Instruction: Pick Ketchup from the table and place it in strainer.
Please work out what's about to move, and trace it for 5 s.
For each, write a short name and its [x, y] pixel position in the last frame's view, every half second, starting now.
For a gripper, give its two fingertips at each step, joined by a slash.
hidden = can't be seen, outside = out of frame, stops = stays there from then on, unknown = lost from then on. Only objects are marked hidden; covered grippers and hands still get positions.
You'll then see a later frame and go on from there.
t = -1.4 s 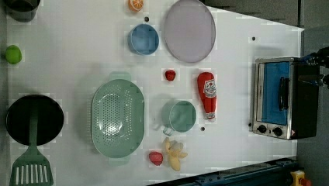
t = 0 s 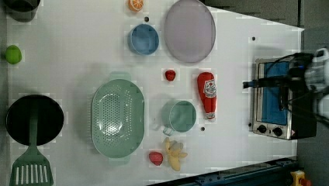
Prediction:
red ketchup bottle: [208, 94] [208, 94] [208, 94] [207, 95] [207, 98] [216, 106] [202, 111] [188, 116] [138, 126] [116, 124] [114, 123]
robot gripper: [243, 85]/[249, 84] [225, 88]/[232, 88] [213, 92]/[221, 92] [200, 96]/[212, 96] [201, 99]/[212, 99] [209, 105]/[220, 104] [193, 109]/[206, 109] [177, 114]/[192, 114] [127, 121]/[143, 122] [110, 121]/[129, 121] [151, 95]/[165, 95]

